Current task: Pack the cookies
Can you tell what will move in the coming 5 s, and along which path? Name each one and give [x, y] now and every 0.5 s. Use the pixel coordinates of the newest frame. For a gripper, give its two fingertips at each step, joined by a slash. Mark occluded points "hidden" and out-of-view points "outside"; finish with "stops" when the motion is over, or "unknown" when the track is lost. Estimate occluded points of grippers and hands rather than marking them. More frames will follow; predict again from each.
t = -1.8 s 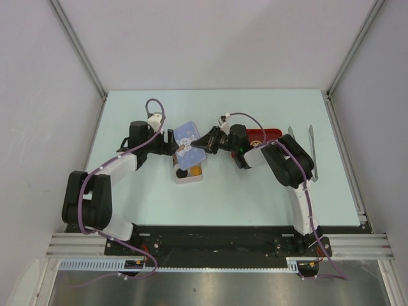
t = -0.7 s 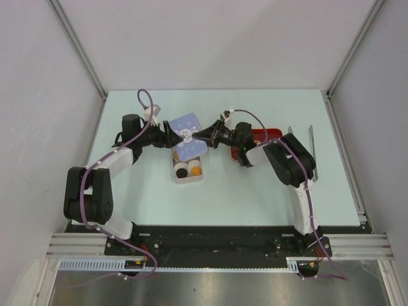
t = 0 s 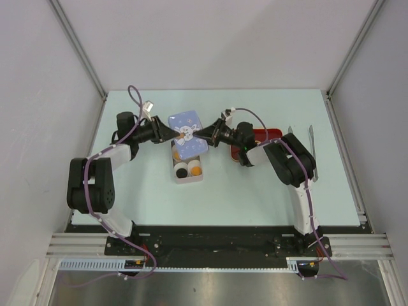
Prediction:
blue bunny tin lid: [188, 135] [191, 139] [188, 143] [182, 144] [182, 147] [182, 148] [183, 150] [184, 152] stops
robot's left gripper: [177, 134]/[180, 134] [179, 137]/[181, 136] [175, 142]/[176, 142] [170, 143]/[171, 142] [170, 146]/[171, 146] [171, 146]/[172, 145] [172, 147]/[172, 146] [173, 152]/[175, 151] [174, 155]/[176, 153] [174, 154]/[175, 152] [174, 151]/[175, 149]
robot's right gripper: [193, 134]/[193, 135] [189, 139]/[190, 143] [192, 141]/[193, 145] [195, 142]/[197, 145] [194, 144]/[196, 147] [194, 145]/[196, 148] [195, 146]/[197, 149] [197, 149]/[199, 151] stops

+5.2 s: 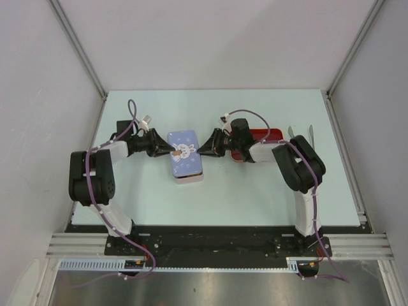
robot's left gripper: [174, 151]/[175, 149] [173, 152]/[174, 150] [174, 154]/[176, 152] [175, 154]/[177, 152] [175, 154]/[178, 153] [175, 154]/[177, 153] [174, 154]/[176, 153] [172, 154]/[175, 153] [170, 155]/[173, 154] [166, 156]/[172, 154] [164, 157]/[171, 154]

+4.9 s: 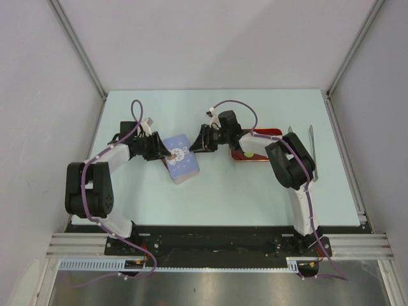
robot's left gripper: [164, 157]/[170, 154] [162, 156]/[169, 154] [160, 155]/[167, 153] [154, 155]/[162, 153] [155, 159]/[164, 157] [157, 161]/[166, 159] [157, 160]/[166, 158] [157, 158]/[165, 156] [156, 157]/[164, 155] stops
robot's right gripper: [190, 150]/[194, 151] [190, 150]/[193, 151] [188, 149]/[192, 150] [185, 148]/[189, 148] [184, 148]/[188, 149] [182, 148]/[186, 149] [181, 150]/[185, 150] [178, 148]/[183, 148] [176, 146]/[181, 146] stops

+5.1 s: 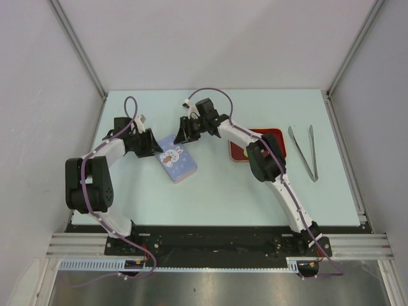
robot's left gripper: [155, 154]/[163, 151] [155, 152]/[161, 150] [153, 151]/[162, 148] [148, 151]/[158, 149] [146, 141]/[157, 141] [150, 143]/[160, 144] [151, 148]/[158, 148] [154, 147]/[159, 146] [155, 149]/[158, 148] [155, 150]/[159, 148] [162, 150]/[166, 148]
robot's right gripper: [175, 144]/[179, 144] [174, 143]/[178, 143] [173, 143]/[178, 142] [170, 145]/[175, 144] [169, 146]/[174, 146] [169, 146]/[174, 146] [169, 146]/[174, 146] [170, 147]/[176, 147] [172, 150]/[178, 150] [175, 151]/[181, 151] [183, 150]/[189, 149]

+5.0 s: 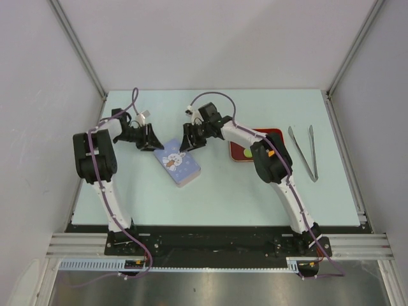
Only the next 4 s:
blue bunny tin lid: [177, 161] [186, 154] [194, 147] [198, 146] stops
cookie tin box: [178, 164] [187, 157] [194, 150] [198, 149] stops
robot's left gripper: [160, 151]/[164, 149] [172, 141]/[177, 139] [185, 132]/[190, 131] [189, 130]/[196, 129] [189, 131]/[198, 130] [181, 112]/[193, 113] [152, 110]/[172, 113] [131, 102]/[155, 104] [128, 100]/[153, 101]
robot's right gripper: [182, 151]/[188, 150] [194, 145]/[201, 144] [204, 146]/[211, 145] [207, 149]/[214, 148] [205, 144]/[213, 142] [213, 132]/[227, 125] [259, 103]/[282, 99] [285, 96]/[311, 95] [288, 100]/[314, 98]

